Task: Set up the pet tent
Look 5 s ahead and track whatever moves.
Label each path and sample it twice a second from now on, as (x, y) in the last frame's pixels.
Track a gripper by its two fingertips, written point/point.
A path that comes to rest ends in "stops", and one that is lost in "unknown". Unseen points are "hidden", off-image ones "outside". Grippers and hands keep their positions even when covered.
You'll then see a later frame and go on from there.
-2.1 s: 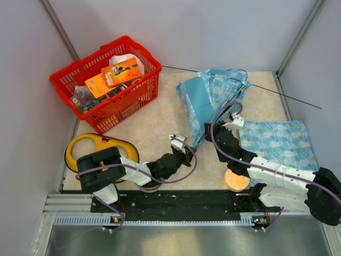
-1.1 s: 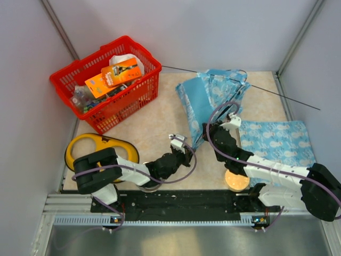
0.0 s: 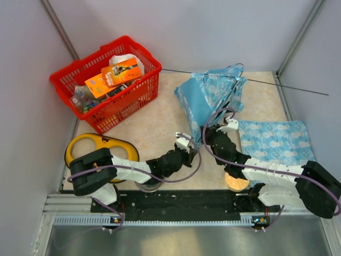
blue patterned pet tent with black poles: (209, 97) (208, 97) (208, 98) (216, 100) (219, 101) (228, 102) (231, 104) (231, 106) stops
robot's left gripper: (197, 152)/(197, 152) (197, 153)/(197, 153) (195, 154)/(195, 154) (187, 161)/(191, 164) (185, 161)/(192, 165) (180, 155)/(191, 160) (173, 151)/(188, 157) (179, 153)/(193, 160) (187, 151)/(199, 157) (157, 142)/(172, 142) (134, 140)/(150, 139)
robot's right gripper: (203, 125)/(203, 125) (203, 128)/(203, 128) (200, 129)/(200, 129) (205, 135)/(205, 135) (205, 138)/(206, 138) (215, 136)/(232, 141) (217, 144)/(237, 146) (220, 147)/(240, 149) (224, 139)/(241, 143) (194, 111)/(210, 117) (188, 98)/(197, 104)

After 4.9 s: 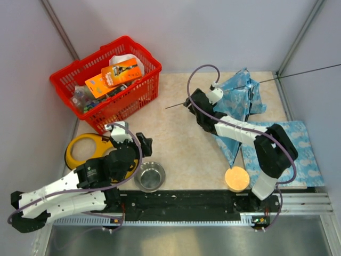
blue patterned pet tent with black poles: (231, 108) (231, 108) (223, 104) (215, 100) (210, 106) (209, 112) (209, 113) (211, 111) (210, 110) (206, 106) (205, 104)
robot's left gripper: (134, 140)/(151, 139) (131, 141)/(148, 140) (128, 141)/(145, 140) (130, 141)/(146, 141) (138, 142)/(154, 143) (145, 146)/(161, 146) (148, 148)/(164, 148) (154, 153)/(168, 154) (167, 150)/(181, 155) (179, 143)/(192, 151) (179, 145)/(192, 152)
robot's right gripper: (188, 99)/(198, 106) (191, 98)/(195, 101) (188, 102)/(188, 102) (183, 110)/(183, 110) (185, 136)/(185, 136) (188, 144)/(195, 144) (184, 159)/(191, 158) (187, 157)/(188, 157) (184, 153)/(184, 153) (182, 145)/(182, 145) (182, 143)/(182, 143)

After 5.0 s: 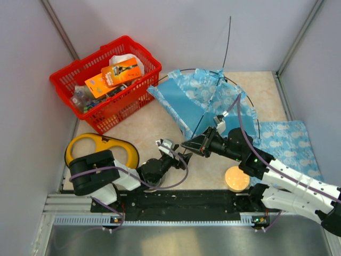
blue patterned pet tent with black poles: (205, 104) (205, 104) (206, 104) (209, 102) (213, 99) (213, 105) (211, 109) (210, 110) (212, 111) (212, 111) (209, 113)
robot's left gripper: (179, 145)/(192, 152) (182, 141)/(195, 148) (187, 136)/(193, 139) (191, 138)/(191, 138) (190, 140)/(190, 140) (187, 146)/(187, 146) (183, 149)/(183, 149) stops
robot's right gripper: (182, 143)/(182, 143) (183, 143)/(183, 143) (183, 143)/(183, 143) (183, 143)/(183, 143) (187, 132)/(187, 132) (191, 130)/(191, 130) (195, 128)/(195, 128) (194, 128)/(194, 128) (194, 128)/(195, 128) (196, 128)/(196, 128) (194, 131)/(194, 131)

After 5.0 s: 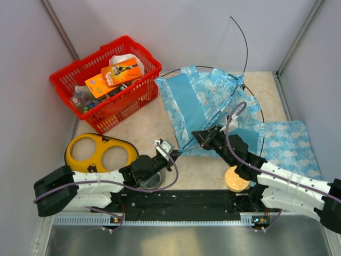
blue patterned pet tent with black poles: (209, 113) (207, 113) (207, 117) (207, 122) (208, 127) (208, 127) (208, 127) (208, 126) (205, 129) (200, 139) (200, 139)
robot's left gripper: (182, 152)/(182, 152) (182, 153)/(182, 153) (183, 155)/(183, 155) (180, 159)/(183, 161) (181, 161)/(185, 165) (182, 162)/(187, 166) (184, 164)/(184, 164) (182, 159)/(182, 159) (183, 156)/(183, 156) (179, 149)/(183, 152) (172, 145)/(177, 149)
robot's right gripper: (193, 131)/(193, 131) (191, 133)/(192, 133) (188, 137)/(188, 137) (188, 144)/(188, 144) (187, 148)/(187, 148) (187, 149)/(188, 149) (188, 148)/(188, 148) (185, 146)/(185, 146) (183, 147)/(183, 147) (188, 146)/(201, 147) (203, 117)/(220, 115)

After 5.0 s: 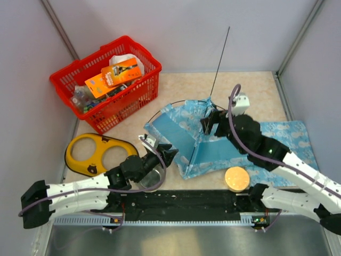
blue patterned pet tent with black poles: (200, 139) (200, 139) (200, 139) (199, 136) (198, 132) (203, 130) (211, 128) (215, 126) (212, 124) (208, 122) (213, 110)
robot's left gripper: (172, 145)/(177, 149) (171, 148)/(177, 152) (169, 148)/(175, 151) (166, 147)/(173, 151) (162, 141)/(169, 145) (154, 137)/(161, 141) (151, 136)/(158, 139) stops
robot's right gripper: (201, 119)/(219, 118) (211, 94)/(226, 94) (202, 99)/(209, 98) (204, 103)/(204, 103) (206, 92)/(206, 92) (216, 84)/(216, 84) (240, 88)/(240, 88) (243, 94)/(246, 99) (232, 106)/(244, 113) (231, 111)/(231, 111) (235, 101)/(235, 101)

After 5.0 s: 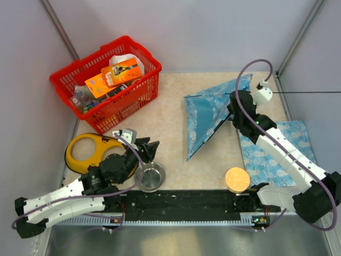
blue patterned pet tent with black poles: (213, 110) (204, 97) (200, 100) (200, 100) (200, 100) (211, 93) (220, 86) (220, 83) (218, 82) (216, 83) (214, 92)
robot's left gripper: (150, 138)/(158, 141) (152, 139)/(160, 142) (153, 139)/(161, 142) (155, 141)/(163, 144) (152, 142)/(161, 145) (151, 142)/(160, 145) (149, 144)/(157, 147) (149, 142)/(158, 145) (153, 142)/(161, 145) stops
robot's right gripper: (235, 101)/(235, 101) (224, 107)/(225, 108) (218, 104)/(232, 115) (233, 117)/(251, 115) (240, 123)/(248, 119) (241, 122)/(243, 120) (244, 110)/(245, 110) (239, 101)/(239, 101) (227, 106)/(227, 106) (219, 103)/(219, 103) (219, 111)/(220, 111)

